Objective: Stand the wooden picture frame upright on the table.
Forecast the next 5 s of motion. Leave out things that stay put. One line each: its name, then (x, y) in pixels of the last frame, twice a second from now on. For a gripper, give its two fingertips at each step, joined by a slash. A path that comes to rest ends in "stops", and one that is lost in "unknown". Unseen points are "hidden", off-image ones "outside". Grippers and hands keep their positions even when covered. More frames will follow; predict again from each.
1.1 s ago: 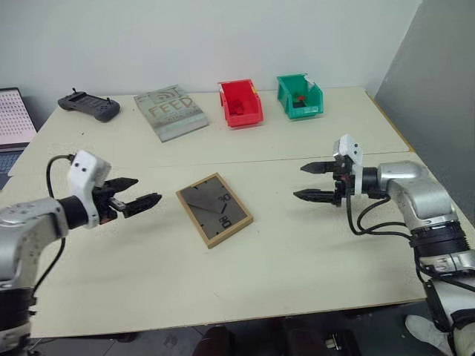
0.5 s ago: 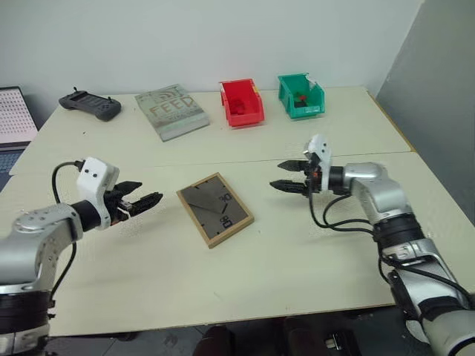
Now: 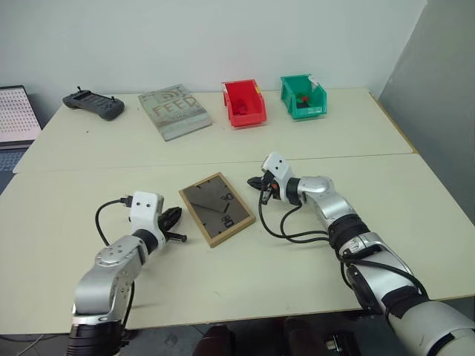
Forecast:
wooden picture frame: (216, 210) (219, 212) (234, 221) (251, 226) (249, 228) (240, 235) (237, 243) (227, 215) (220, 191) (221, 192) (227, 202)
left gripper: (181, 208)/(178, 215) (192, 209)/(190, 216) (208, 216)/(206, 222) (223, 232)/(219, 237) (231, 243)/(227, 247) (237, 243)/(232, 248) (245, 252)/(240, 257) (232, 231)/(227, 238) (222, 211)/(217, 218) (222, 211)/(218, 217) (225, 220)/(220, 225)
right gripper: (247, 181)/(249, 184) (242, 198)/(245, 201) (259, 212)/(262, 213) (273, 204)/(276, 207) (267, 204)/(270, 207) (255, 212)/(258, 215) (252, 216)/(255, 219) (265, 186)/(263, 193) (251, 164)/(244, 184) (224, 173)/(217, 208) (258, 169)/(254, 207)

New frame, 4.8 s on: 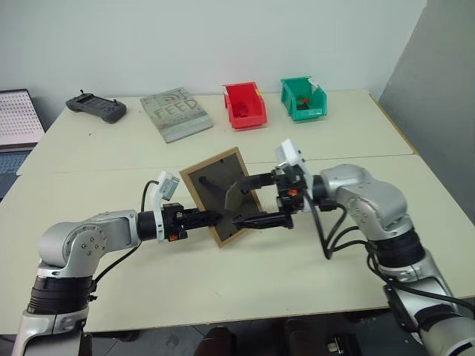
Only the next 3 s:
wooden picture frame: (222, 197) (234, 210) (245, 218) (254, 212) (251, 179) (234, 165) (232, 165)
left gripper: (223, 215)/(218, 221) (229, 227)/(224, 231) (235, 231)/(227, 234) (228, 213)/(221, 218) (206, 189)/(201, 195) (183, 189)/(214, 202) (189, 197)/(217, 211)
right gripper: (236, 183)/(232, 222) (274, 157)/(272, 191) (251, 165)/(255, 186) (256, 172)/(262, 187) (261, 162)/(263, 174) (235, 191)/(239, 183) (242, 205)/(252, 191)

